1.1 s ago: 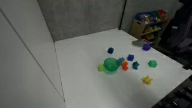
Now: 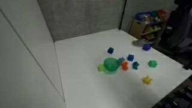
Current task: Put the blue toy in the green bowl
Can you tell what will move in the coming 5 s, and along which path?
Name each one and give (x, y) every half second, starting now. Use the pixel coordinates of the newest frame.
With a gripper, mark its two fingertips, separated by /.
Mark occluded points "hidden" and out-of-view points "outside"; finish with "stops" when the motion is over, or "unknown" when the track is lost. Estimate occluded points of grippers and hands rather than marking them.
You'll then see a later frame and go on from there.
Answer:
gripper: (179, 25)/(169, 33) (166, 26)/(157, 32) (155, 34)/(146, 38) (147, 43)/(138, 45) (144, 47)/(135, 49) (140, 50)/(132, 52) (134, 53)/(126, 54) (134, 53)/(126, 54) (132, 55)/(124, 56) (128, 57)/(121, 59) (124, 58)/(120, 59)

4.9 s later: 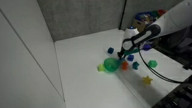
light blue toy animal: (121, 61) (119, 59) (117, 55) (115, 52) (114, 55) (115, 63) (115, 64) (115, 65) (116, 66) (116, 67) (116, 67)
translucent green bowl: (112, 64) (111, 64) (111, 64) (111, 64) (111, 64) (113, 63) (113, 63) (114, 62) (115, 62) stops
gripper: (124, 58)/(120, 59) (121, 56)/(120, 57) (118, 54)/(116, 54) (118, 48)/(116, 49) (118, 52)/(116, 52) (120, 54)/(115, 55) (123, 51)/(115, 54) (127, 47)/(118, 50) (132, 44)/(122, 47) (138, 40)/(128, 43) (144, 36)/(134, 39)

